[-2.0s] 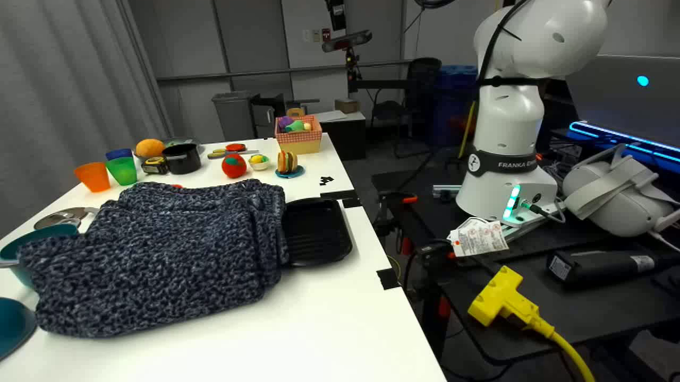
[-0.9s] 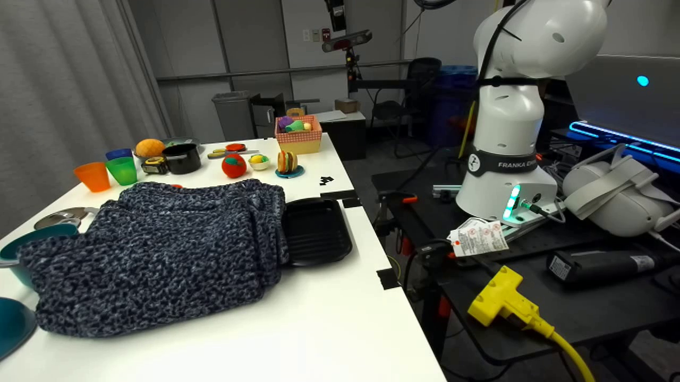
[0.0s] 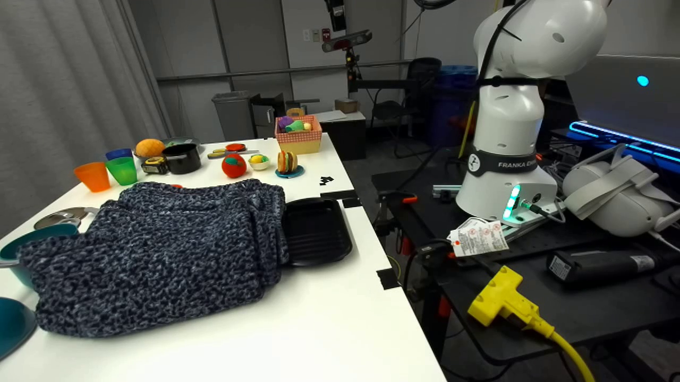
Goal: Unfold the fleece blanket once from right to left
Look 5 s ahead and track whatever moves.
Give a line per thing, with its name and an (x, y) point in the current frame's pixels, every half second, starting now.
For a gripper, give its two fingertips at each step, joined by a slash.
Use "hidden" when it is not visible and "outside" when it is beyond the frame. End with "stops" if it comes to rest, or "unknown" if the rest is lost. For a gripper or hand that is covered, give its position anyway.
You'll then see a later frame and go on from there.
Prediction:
black robot gripper: (340, 35)/(339, 31) (340, 37)/(339, 33) (330, 50)/(327, 46) (311, 71)/(309, 65) (291, 94)/(290, 84) (278, 105)/(277, 94) (266, 112)/(265, 100) (249, 122)/(250, 110) (228, 134)/(232, 120) (208, 147)/(214, 132) (188, 164)/(197, 148)

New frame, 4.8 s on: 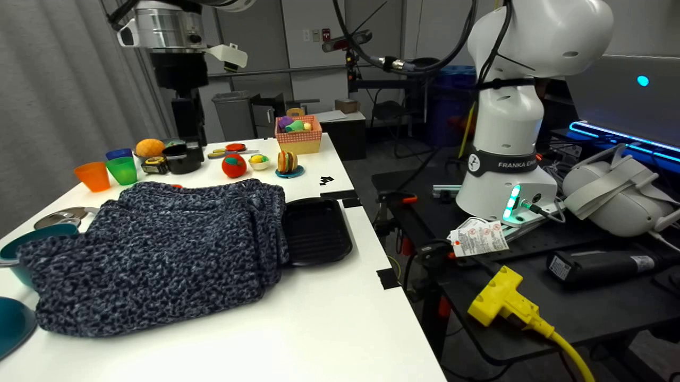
black robot gripper: (195, 161)/(203, 145) (178, 168)/(188, 151) (175, 170)/(185, 153) (177, 170)/(186, 153) (175, 173)/(185, 155) (172, 177)/(182, 159) (169, 184)/(179, 166) (168, 198)/(179, 178) (168, 212)/(179, 190) (169, 221)/(178, 200) (172, 220)/(178, 205)

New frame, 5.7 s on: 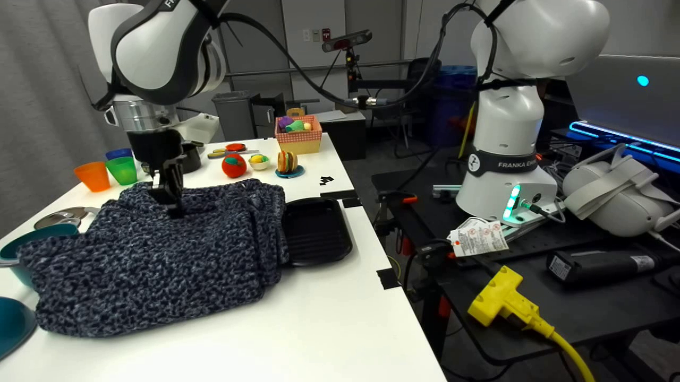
dark blue mottled fleece blanket: (157, 258) (157, 258) (157, 258) (157, 258) (157, 258) (157, 258) (157, 258) (159, 256) (148, 274) (139, 292) (137, 299)
black robot gripper: (176, 219)/(177, 212) (175, 218)/(176, 212) (176, 214)/(177, 209) (178, 210)/(179, 205) (180, 205)/(181, 201) (187, 216)/(188, 211) (181, 226)/(182, 222) (188, 227)/(189, 223) (168, 241)/(169, 236) (143, 265)/(145, 259) (124, 286)/(126, 279)

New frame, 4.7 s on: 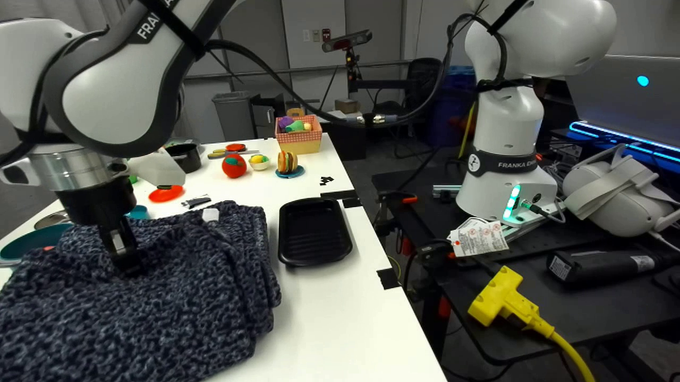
black robot gripper: (134, 278)/(136, 272) (121, 290)/(124, 284) (141, 315)/(143, 308) (143, 325)/(145, 317) (145, 334)/(147, 326) (144, 325)/(151, 307) (143, 314)/(154, 285) (135, 313)/(149, 278) (132, 317)/(143, 288) (133, 322)/(138, 307) (141, 353)/(143, 343)

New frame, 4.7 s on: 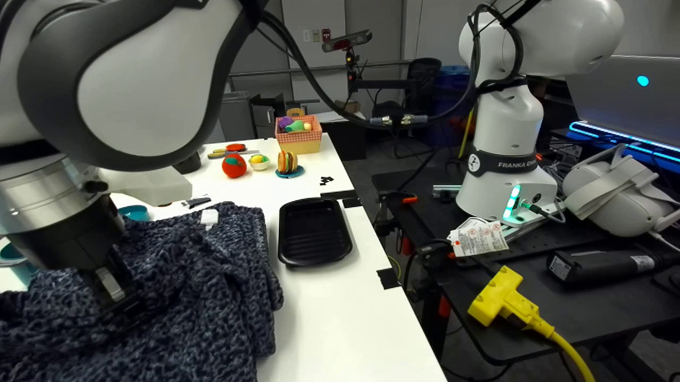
black robot gripper: (134, 325)/(136, 316) (146, 374)/(150, 364) (159, 381)/(163, 366) (154, 359)/(171, 307) (140, 336)/(159, 292) (140, 356)/(160, 305) (175, 372)/(188, 317) (200, 372)/(209, 317) (212, 367)/(218, 313) (231, 366)/(233, 316) (223, 355)/(223, 345)

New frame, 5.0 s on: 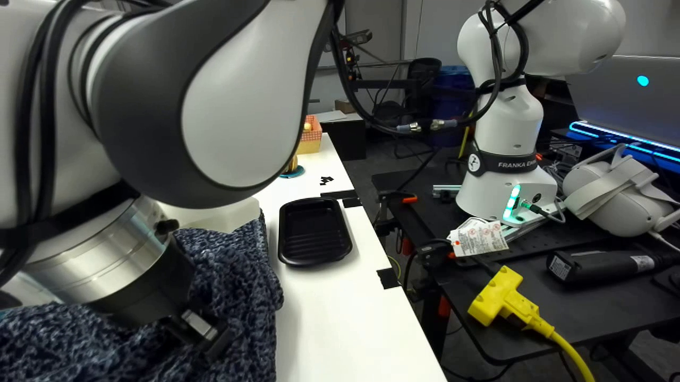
dark blue mottled fleece blanket: (140, 302) (144, 315) (160, 332) (156, 323) (153, 310) stops
black robot gripper: (223, 355)/(223, 345) (243, 381)/(243, 381) (282, 381)/(279, 381) (266, 381)/(263, 381) (248, 380)/(245, 340) (218, 347)/(221, 300) (200, 317)/(207, 278) (193, 293)/(197, 276) (182, 288)/(185, 281) (177, 319)/(181, 311) (212, 375)/(214, 373)

